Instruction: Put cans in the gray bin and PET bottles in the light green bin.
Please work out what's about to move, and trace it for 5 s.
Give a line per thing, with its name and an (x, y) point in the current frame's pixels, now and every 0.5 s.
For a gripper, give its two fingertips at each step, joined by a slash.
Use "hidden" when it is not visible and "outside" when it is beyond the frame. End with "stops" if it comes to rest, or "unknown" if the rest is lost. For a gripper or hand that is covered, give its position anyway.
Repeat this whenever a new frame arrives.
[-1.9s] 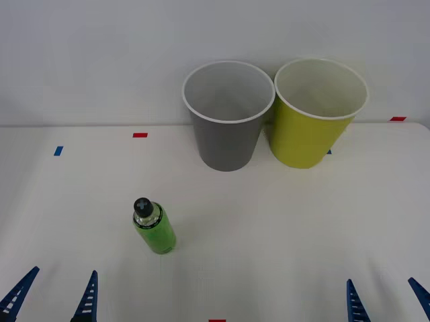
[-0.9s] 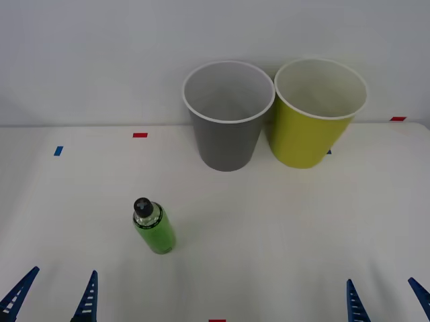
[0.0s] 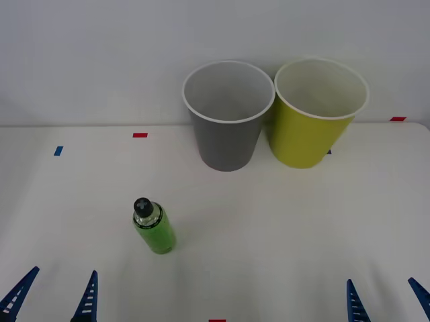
robot's left gripper: (92, 274)/(39, 270) (92, 274)/(39, 270) (95, 277)/(42, 272) (119, 279)/(73, 257) (153, 278)/(115, 244) (163, 273)/(127, 238) (162, 257)/(127, 225) (170, 238)/(135, 209) (180, 228)/(145, 200) (175, 220)/(155, 204) (172, 221)/(166, 216)

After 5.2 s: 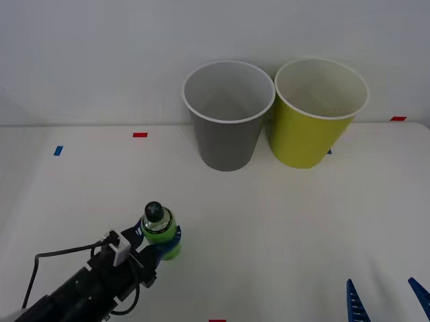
green PET bottle with black cap: (161, 231) (152, 213) (136, 193) (118, 173) (101, 153) (115, 105) (159, 56) (244, 12) (302, 4) (326, 7) (345, 10)
robot's left gripper: (175, 222)/(169, 217) (169, 205)/(162, 199) (156, 186)/(149, 180) (129, 191)/(122, 186) (117, 149)/(109, 143) (132, 101)/(122, 95) (180, 48)/(169, 40) outside outside outside outside

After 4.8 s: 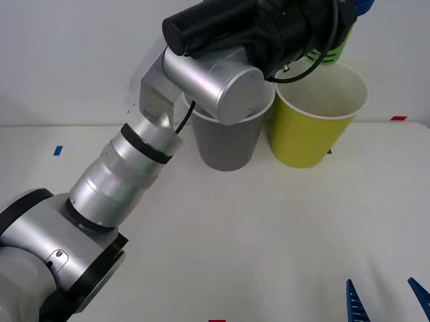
green PET bottle with black cap: (341, 9) (351, 11) (353, 14) (352, 16) (359, 25) (344, 74) (323, 108) (303, 113) stops
robot's left gripper: outside outside (367, 3)/outside (370, 4)/(361, 0) (378, 7)/(369, 3) (376, 7)/outside (254, 26)/outside (164, 60)/(120, 39) (144, 110)/(101, 94) (129, 159)/(81, 146) (115, 217)/(65, 208)

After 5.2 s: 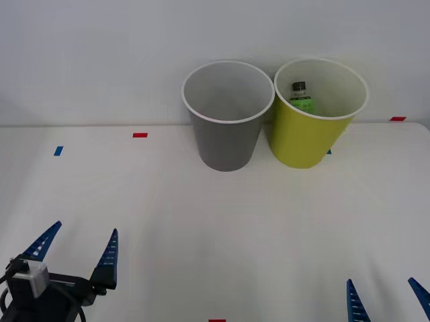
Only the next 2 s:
robot's left gripper: (113, 233)/(62, 226) (105, 273)/(52, 267) (95, 301)/(37, 296) (96, 305)/(38, 300) (96, 305)/(38, 300)

